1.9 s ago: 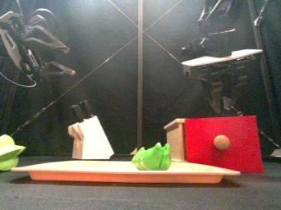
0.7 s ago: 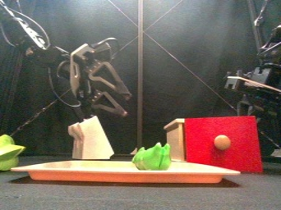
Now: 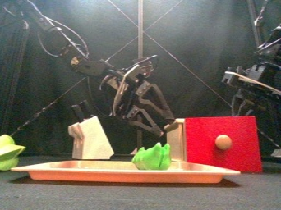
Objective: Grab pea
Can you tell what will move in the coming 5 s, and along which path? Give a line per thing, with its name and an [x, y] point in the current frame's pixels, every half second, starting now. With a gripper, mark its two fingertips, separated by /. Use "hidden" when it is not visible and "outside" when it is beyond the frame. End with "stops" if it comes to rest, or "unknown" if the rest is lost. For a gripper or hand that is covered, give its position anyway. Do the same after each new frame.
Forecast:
red drawer with wooden knob: [219, 143] [219, 143] [219, 143] [218, 143] [217, 143] [216, 143] [215, 143] [214, 143] [212, 142] [210, 141] [205, 141]
robot's left gripper: [161, 127]/[171, 113] [160, 113]/[170, 98] [159, 111]/[169, 94] [157, 113]/[168, 96] [166, 97]/[176, 82] [169, 121]/[181, 111] [171, 129]/[185, 120] stops
robot's right gripper: [233, 124]/[236, 125] [238, 102]/[240, 104] [255, 113]/[257, 115] [252, 130]/[254, 131] [242, 121]/[244, 122] [229, 120]/[231, 121] [228, 128]/[230, 129] [219, 130]/[222, 131] [211, 130]/[213, 131] [209, 127]/[212, 127] [200, 125]/[202, 125]

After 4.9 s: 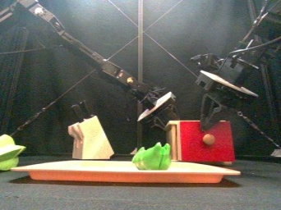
red drawer with wooden knob: [205, 141] [201, 142] [199, 142] stops
robot's left gripper: [170, 130]/[184, 122] [170, 131]/[184, 122] [170, 130]/[183, 121] [169, 110]/[181, 101] [159, 92]/[170, 81] [152, 84]/[161, 69] [132, 55]/[131, 32] [89, 31]/[78, 5] [85, 39]/[75, 15] [85, 47]/[77, 23] [84, 48]/[77, 25]
robot's right gripper: [202, 125]/[204, 125] [196, 125]/[198, 125] [194, 127]/[197, 127] [190, 115]/[193, 115] [190, 97]/[192, 98] [192, 96]/[195, 98] [190, 88]/[192, 90] [177, 93]/[181, 96] [168, 106]/[181, 118] [149, 108]/[179, 132] [137, 123]/[172, 141]

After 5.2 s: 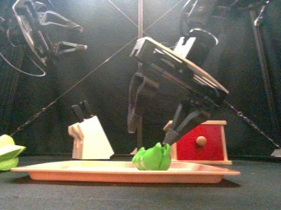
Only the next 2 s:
green toy pea pod: [152, 158] [152, 158] [153, 157] [153, 152] [153, 149]
robot's right gripper: [134, 119]/[169, 136] [134, 144]/[172, 151] [131, 148]/[168, 154] [134, 147]/[163, 152] [132, 136]/[159, 143]

